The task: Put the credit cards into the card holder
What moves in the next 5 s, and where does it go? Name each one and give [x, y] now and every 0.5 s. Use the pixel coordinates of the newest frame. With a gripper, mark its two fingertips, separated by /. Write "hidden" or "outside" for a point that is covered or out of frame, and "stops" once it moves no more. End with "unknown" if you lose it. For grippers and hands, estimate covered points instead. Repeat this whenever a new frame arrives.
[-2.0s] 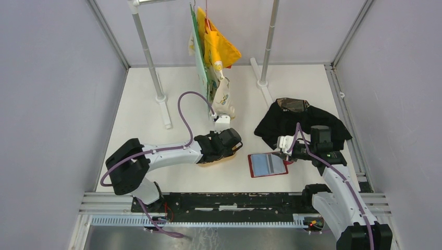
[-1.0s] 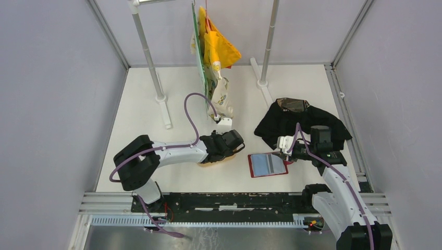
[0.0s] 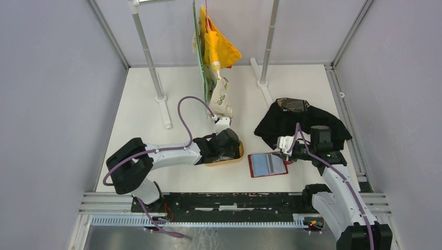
robot's left gripper: [230, 147]/[231, 147] [232, 147]/[234, 147] [233, 148]/[239, 148] [234, 149]/[241, 148] [233, 148]/[239, 148] [232, 147]/[237, 147] [235, 150]/[239, 149] [234, 150]/[236, 149] [233, 149]/[235, 149] [230, 147]/[231, 147] [227, 147]/[227, 147]

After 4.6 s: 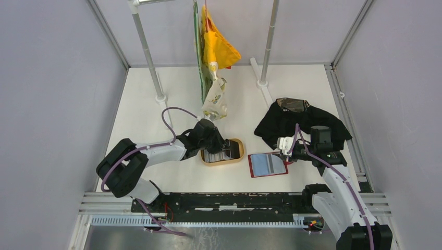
black credit card: [229, 148] [227, 148] [222, 143] [241, 149] [260, 153] [263, 152] [264, 152] [262, 153] [260, 156] [258, 157] [242, 169]
robot's left gripper: [229, 148]/[229, 148] [225, 147]/[225, 147] [221, 143]/[221, 143] [247, 157]/[247, 157] [260, 152]/[260, 152] [262, 151]/[262, 151] [257, 149]/[258, 154] [259, 146]/[262, 152] [255, 152]/[257, 156] [257, 155]/[257, 155] [239, 165]/[239, 165]
robot's right gripper: [272, 153]/[273, 145] [272, 153]/[273, 146] [268, 158]/[269, 149] [265, 164]/[264, 150] [263, 165]/[262, 153] [261, 159]/[261, 158] [261, 158]/[261, 158] [259, 160]/[259, 160] [258, 162]/[258, 162] [258, 164]/[258, 164] [262, 158]/[262, 151]

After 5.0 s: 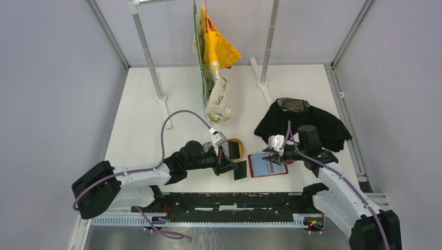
black credit card: [240, 170] [227, 171] [225, 170] [228, 167] [244, 165] [260, 161] [261, 163] [262, 164] [263, 164] stops
oval wooden tray of cards: [223, 151] [223, 151] [213, 148] [208, 146] stops
robot's left gripper: [238, 166]/[238, 166] [224, 167]/[224, 167] [218, 164]/[218, 164] [220, 163]/[220, 163] [241, 161]/[241, 161] [257, 157]/[257, 157] [258, 159]/[258, 159] [258, 160]/[258, 160] stops
robot's right gripper: [262, 158]/[262, 151] [251, 159]/[251, 155] [233, 159]/[234, 155] [234, 152]/[234, 146] [271, 156]/[272, 148] [281, 160]/[283, 152] [282, 164]/[283, 156] stops

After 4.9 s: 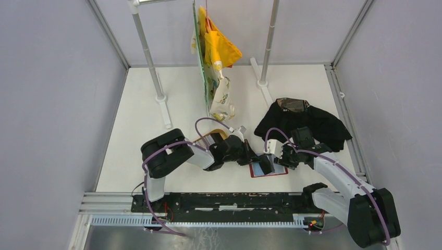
black credit card: [266, 164] [267, 165] [267, 165] [268, 165] [270, 165] [272, 164] [274, 164] hidden hidden hidden [277, 164]
robot's right gripper: [282, 164]/[283, 156] [281, 164]/[283, 156] [281, 164]/[283, 156] [281, 164]/[282, 156] [281, 164]/[282, 156] [281, 163]/[282, 153] [265, 165]/[265, 164] [260, 167]/[260, 167] [266, 165]/[265, 165] [272, 162]/[271, 162] [272, 161]/[271, 159]

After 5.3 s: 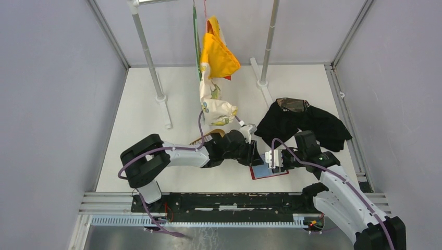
robot's left gripper: [259, 161]/[263, 163] [249, 168]/[253, 172] [248, 183]/[253, 190] [247, 190]/[254, 201] [232, 182]/[244, 197] [227, 177]/[243, 192] [203, 151]/[215, 150] [192, 148]/[204, 142] [192, 149]/[203, 143] [191, 151]/[203, 144] [190, 153]/[202, 145]

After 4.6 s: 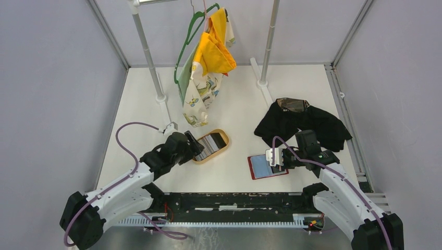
black credit card: hidden hidden hidden hidden hidden [195, 153] [194, 153] [192, 153] [190, 153] [191, 152] [211, 152]
robot's left gripper: [190, 154]/[202, 147] [191, 153]/[203, 145] [195, 151]/[207, 142] [195, 150]/[205, 140] [195, 150]/[204, 141] [195, 150]/[197, 149] [192, 151]/[192, 151] [190, 152]/[190, 152] [188, 153]/[188, 153] [186, 152]/[186, 152] [206, 146]/[206, 146]

